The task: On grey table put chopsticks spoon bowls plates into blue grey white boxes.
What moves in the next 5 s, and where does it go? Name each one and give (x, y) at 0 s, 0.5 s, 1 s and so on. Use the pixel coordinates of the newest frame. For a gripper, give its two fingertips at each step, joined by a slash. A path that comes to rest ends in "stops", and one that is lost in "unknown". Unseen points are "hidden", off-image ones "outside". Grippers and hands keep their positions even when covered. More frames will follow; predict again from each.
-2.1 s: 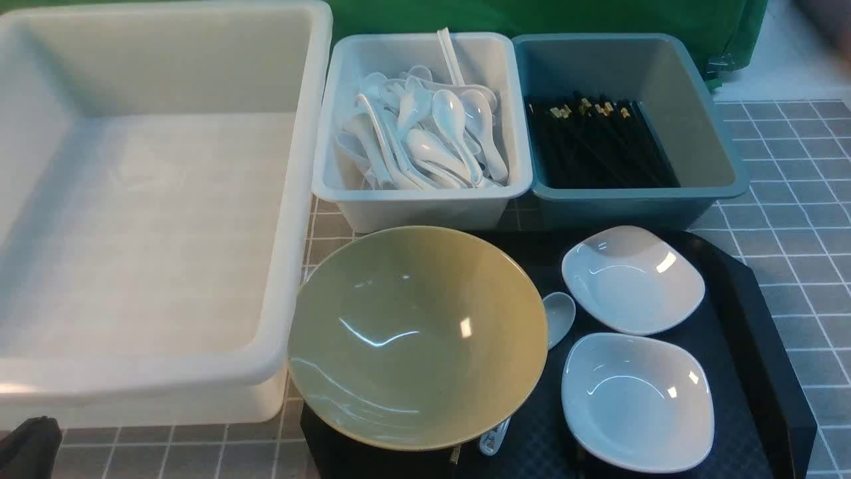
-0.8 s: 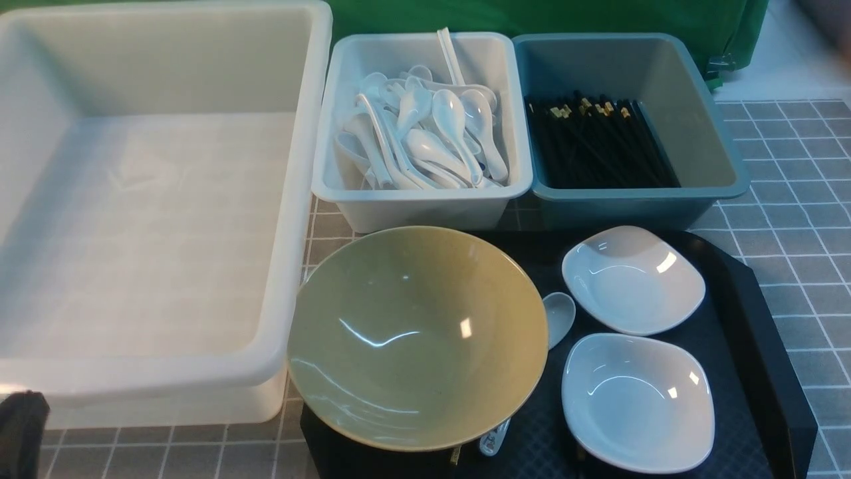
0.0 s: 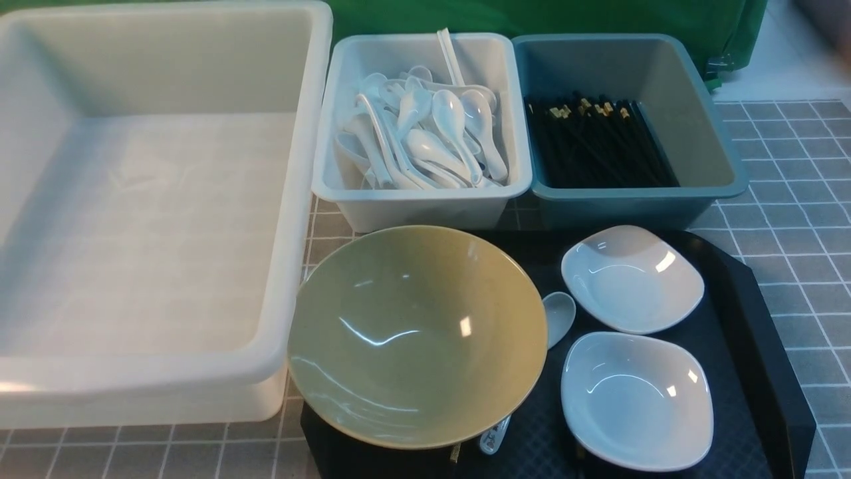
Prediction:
large yellow bowl: (418, 338) (418, 338) (444, 350) (462, 354) (479, 357) (460, 217) (358, 159) (131, 223) (27, 260) (40, 261) (43, 261)
small white dish: (637, 402) (637, 402) (637, 402) (637, 403) (638, 404) (655, 405) (665, 406) (665, 406) (665, 406) (665, 406) (631, 387)
white soup spoon: (529, 374) (529, 374) hidden hidden (566, 385) (572, 384) stops
black chopstick with gold band: (475, 373) (475, 373) (485, 377) (506, 380) (531, 382) (545, 382) (553, 382) (553, 382) (553, 382) (553, 382) (546, 382)
robot's left gripper: outside (384, 185)/(384, 185) (521, 346)/(521, 346) (486, 228)/(506, 243) (409, 251)/(444, 275) (424, 218)/(426, 218) (36, 6)/(38, 6) outside outside (103, 89)/(103, 89) outside
robot's right gripper: outside outside outside outside outside outside outside outside outside (753, 399)/(770, 391) (682, 378)/(736, 365)

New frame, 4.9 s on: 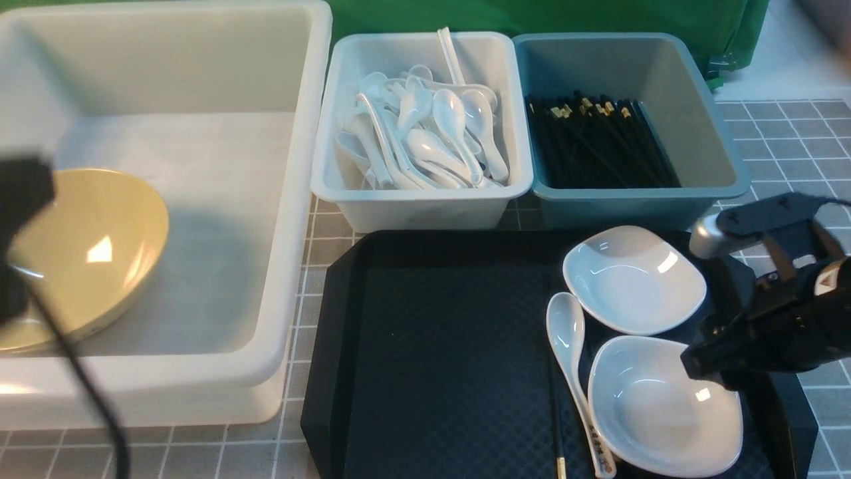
small white dish: (665, 406) (497, 311) (329, 216) (215, 232) (210, 246) (211, 266) (213, 273) stops
small white dish: (633, 279) (633, 279) (633, 279) (633, 279) (633, 279) (633, 279) (633, 279) (633, 279) (628, 293) (616, 295) (409, 205)
white soup spoon: (576, 383) (563, 384) (550, 385) stops
black chopstick with gold band: hidden hidden (592, 373) (592, 373) (592, 373) (592, 373) (592, 373) (592, 373) (592, 373) (598, 378) (616, 371)
black chopstick with gold band: (553, 382) (519, 381) (484, 380) (453, 378) (439, 377) stops
robot's left gripper: (17, 152)/(17, 152) outside outside outside outside outside outside outside stops
robot's right gripper: (689, 362)/(742, 347) (687, 378)/(707, 375) (462, 110)/(469, 108) (248, 189)/(254, 186) (243, 209)/(263, 198) (242, 64)/(298, 35) (658, 245)/(688, 233) (621, 308)/(623, 307) (650, 277)/(690, 271) (663, 285)/(674, 284) (398, 96)/(406, 95)

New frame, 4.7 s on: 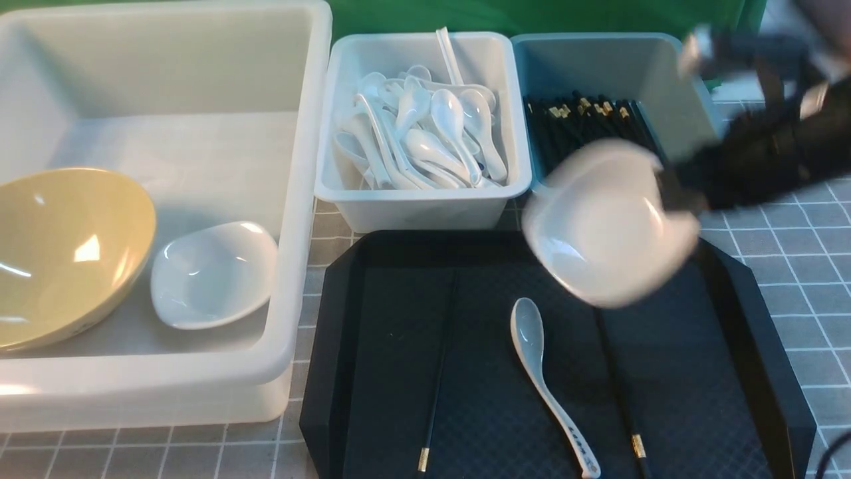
small white dish: (610, 224) (233, 188) (206, 231) (217, 265) (213, 271) stops
white soup spoon: (551, 386) (548, 386) (550, 386) (549, 386) (553, 383) (546, 370) (520, 349) (494, 328) (476, 281) (467, 203) (457, 126)
robot's right gripper: (653, 195)/(660, 194) (249, 152)/(257, 149) (250, 183)/(259, 177) (316, 201)/(356, 170) (531, 369)/(569, 348) (529, 327)/(533, 325) (500, 219)/(512, 207) (506, 354)/(551, 323) (506, 351)/(515, 347) (470, 205)/(475, 202) (474, 128)/(513, 116)

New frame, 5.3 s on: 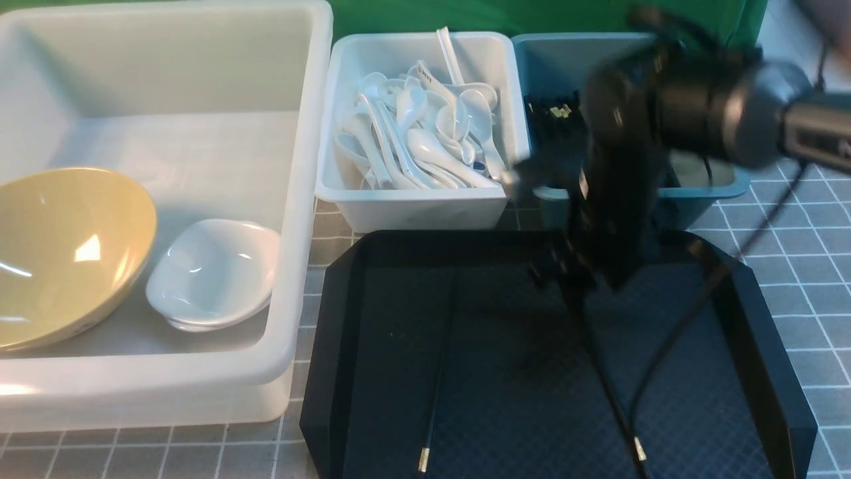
black chopstick with gold band: (604, 373) (600, 342) (594, 195) hidden (585, 144) hidden (585, 144) stops
black chopstick with gold band: (439, 377) (439, 377) (439, 377) (439, 377) (439, 377) (459, 360) (519, 172) (559, 53) (566, 114) (569, 142) (569, 142)
robot's right gripper: (573, 297)/(612, 279) (582, 345)/(588, 343) (580, 50)/(586, 48) (541, 169)/(587, 161) (415, 358)/(460, 342) (456, 376)/(461, 373) (532, 97)/(537, 94) (627, 3)/outside (653, 150)/(657, 147) (734, 375)/(737, 373) outside

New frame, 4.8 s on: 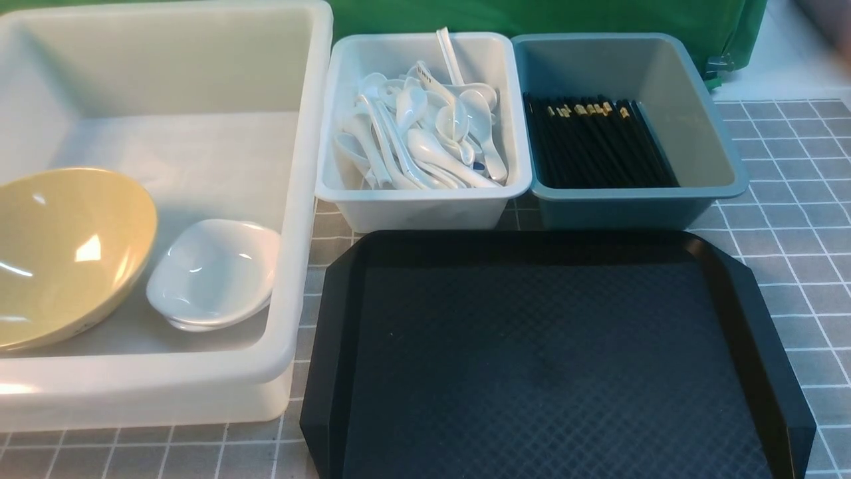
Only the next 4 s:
robot's left gripper: outside outside outside outside (51, 416)/(51, 416) stops

